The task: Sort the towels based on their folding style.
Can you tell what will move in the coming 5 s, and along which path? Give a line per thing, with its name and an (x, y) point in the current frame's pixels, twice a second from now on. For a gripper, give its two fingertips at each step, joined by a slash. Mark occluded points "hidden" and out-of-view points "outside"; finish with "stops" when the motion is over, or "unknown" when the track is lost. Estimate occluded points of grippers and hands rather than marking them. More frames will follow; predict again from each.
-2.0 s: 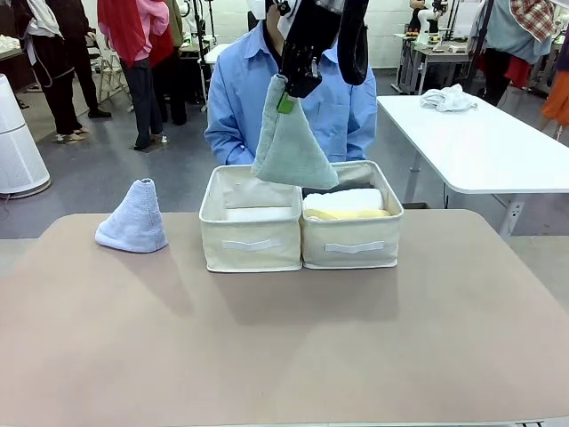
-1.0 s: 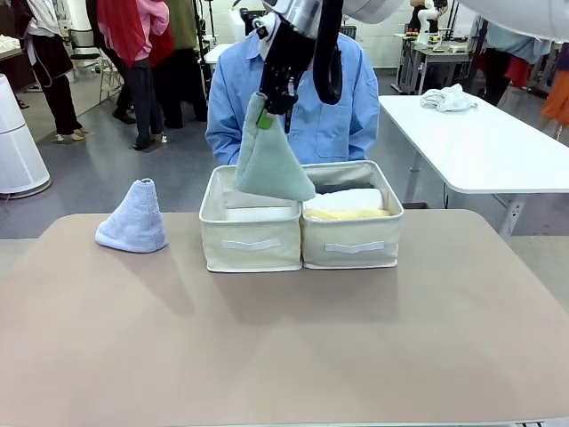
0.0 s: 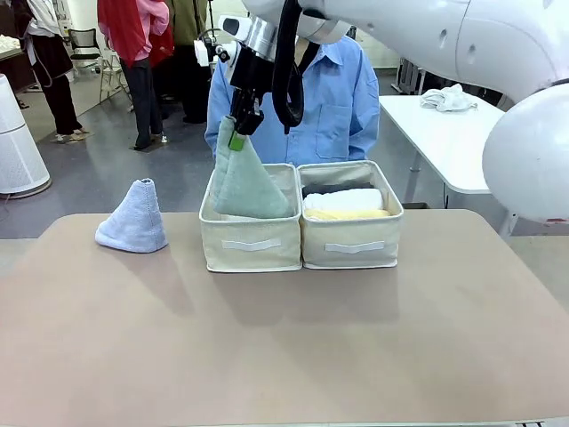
green triangular folded towel: (249, 178) (248, 193) (246, 205) (242, 211) (237, 217) (233, 220) stops
robot's right gripper: (231, 145)/(232, 148) (235, 158)/(237, 161) (233, 182)/(234, 185) (227, 195)/(228, 198) (223, 187)/(228, 199) (221, 188)/(227, 199) (223, 182)/(230, 196) (308, 142)/(319, 146) (411, 137)/(414, 133) (459, 162)/(451, 178) (453, 180)/(443, 198)

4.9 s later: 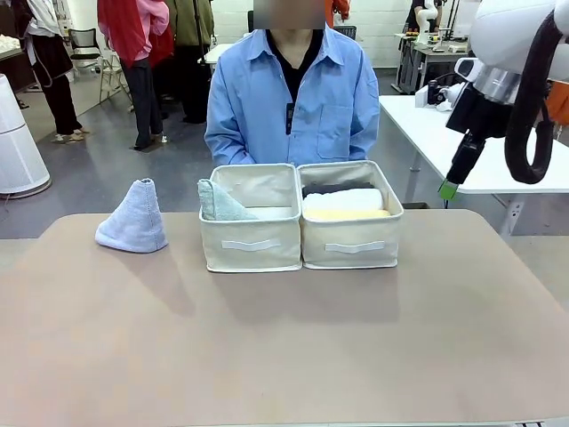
robot's left gripper: outside outside outside outside outside outside outside (84, 151)/(108, 124) (120, 187)/(143, 162) (120, 184)/(143, 158) (123, 197)/(149, 174)
robot's right gripper: (453, 179)/(443, 198) (459, 181)/(450, 200) (459, 181)/(450, 200) (481, 133)/(483, 154) (547, 123)/outside outside outside stops

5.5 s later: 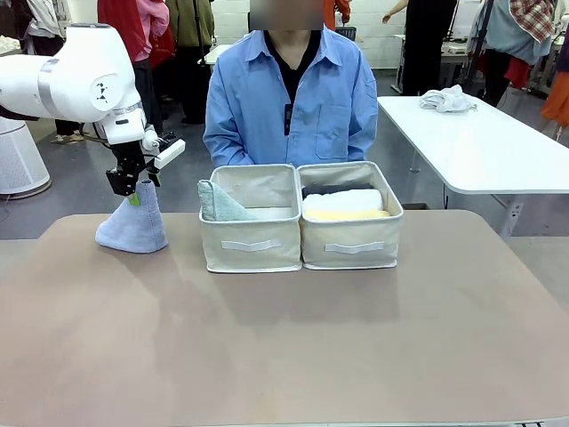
blue triangular folded towel: (134, 222) (135, 221) (120, 203) (96, 173) (90, 161) (108, 141) (195, 117) (235, 142) (251, 150) (258, 162) (259, 179)
robot's left gripper: (138, 204)/(155, 190) (142, 201)/(151, 193) (139, 193)/(143, 190) (100, 142)/(104, 138) (90, 131)/(94, 127) (107, 111)/(111, 107) (200, 82)/(203, 78) (251, 118)/(253, 114) (265, 110)/(266, 106) (265, 131)/(266, 128) (268, 151)/(269, 148)

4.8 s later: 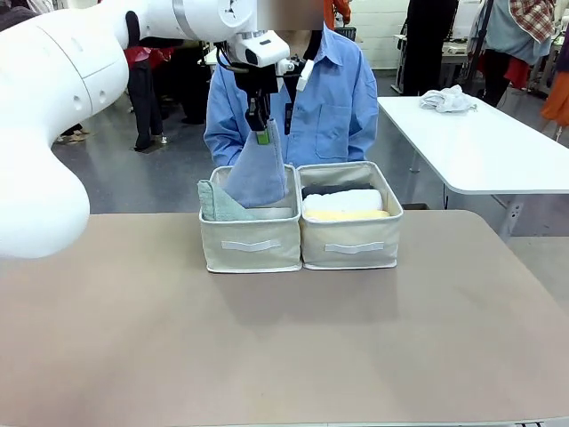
blue triangular folded towel: (257, 172) (263, 189) (265, 198) (266, 204) stops
robot's left gripper: (265, 142)/(266, 139) (272, 162)/(273, 158) (275, 173)/(276, 169) (274, 189)/(282, 172) (274, 186)/(283, 167) (273, 186)/(284, 166) (251, 160)/(267, 143) (184, 114)/(200, 98) (92, 158)/(114, 144) (41, 236)/(70, 212) (45, 217)/(73, 196)

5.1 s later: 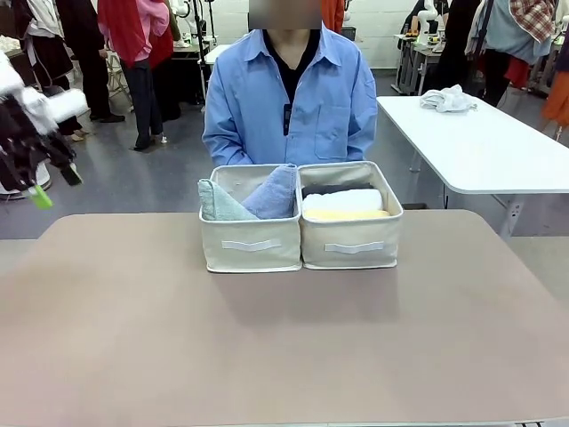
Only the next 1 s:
robot's left gripper: (47, 211)/(76, 190) outside/(4, 124) outside

